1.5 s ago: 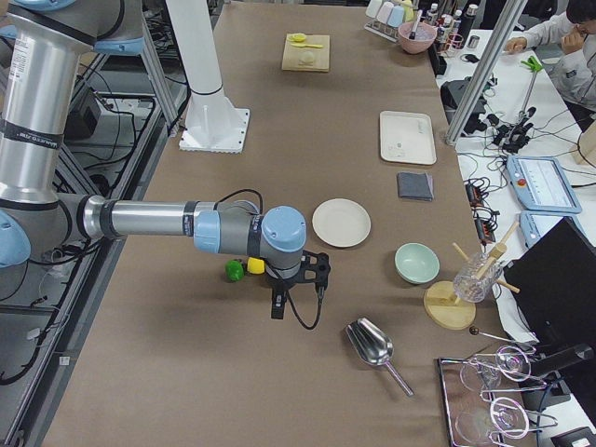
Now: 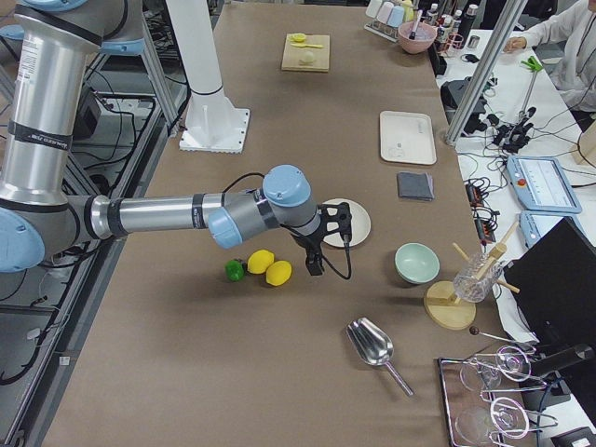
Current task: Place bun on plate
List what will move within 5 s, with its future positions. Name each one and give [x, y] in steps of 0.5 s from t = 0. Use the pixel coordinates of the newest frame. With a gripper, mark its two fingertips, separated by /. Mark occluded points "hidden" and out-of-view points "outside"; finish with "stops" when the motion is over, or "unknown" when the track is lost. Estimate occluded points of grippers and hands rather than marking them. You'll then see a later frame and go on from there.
round cream plate: [341, 223] [341, 223] [341, 223] [341, 217] [343, 208] [344, 198] [340, 173] [330, 134] [324, 122] stops
robot's left gripper: outside outside outside outside outside outside outside outside outside outside [344, 9]/[339, 14]
robot's right gripper: [320, 238]/[321, 269] [336, 229]/[336, 257] [345, 234]/[343, 258] [339, 235]/[335, 256] [335, 241]/[333, 250] [336, 231]/[336, 232] [335, 193]/[334, 194] [321, 149]/[320, 150] [313, 132]/[312, 133] [317, 130]/[314, 136] [334, 119]/[326, 138]

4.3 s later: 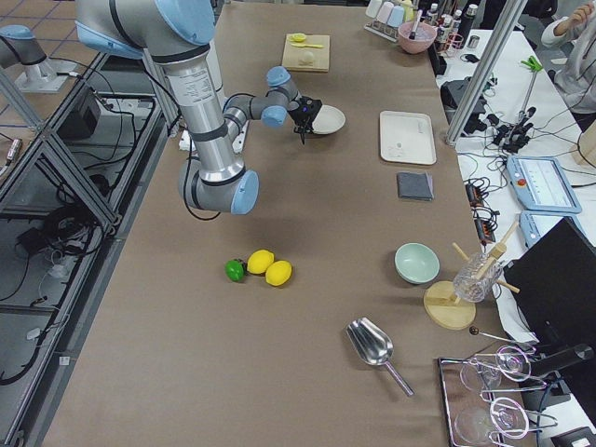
small pale bun: [307, 57] [307, 57] [307, 57] [307, 57] [307, 57] [307, 57] [309, 60] [312, 65] [318, 92] [319, 102] [320, 112]
robot's left gripper: outside outside/[347, 4] [330, 22]/[326, 28] [313, 40]/[310, 47] [309, 52]/[306, 60] [308, 57]/[305, 62] [307, 60]/[307, 60] [315, 70]/[315, 71] [317, 96]/[317, 96] [312, 121]/[311, 121] [315, 123]/[314, 125]
robot's right gripper: [313, 133]/[312, 135] [324, 122]/[318, 135] [344, 133]/[337, 152] [348, 161]/[345, 183] [344, 183]/[343, 207] [343, 186]/[342, 211] [343, 186]/[342, 210] [343, 188]/[341, 213] [339, 202]/[336, 226] [337, 212]/[333, 237] [333, 217]/[331, 243]

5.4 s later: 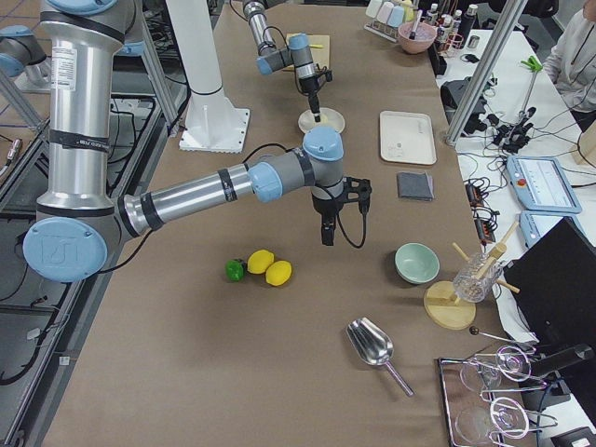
small pale bun: [321, 119] [325, 123] [328, 126] stops
robot's left gripper: [319, 119]/[319, 122] [324, 115]/[323, 118] [332, 90]/[330, 95] [351, 36]/[346, 45] outside/[346, 5] outside outside outside outside stops
robot's right gripper: [332, 218]/[330, 244] [331, 220]/[329, 246] [324, 235]/[323, 264] [301, 275]/[302, 308] [288, 296]/[289, 330] [286, 302]/[286, 336] stops

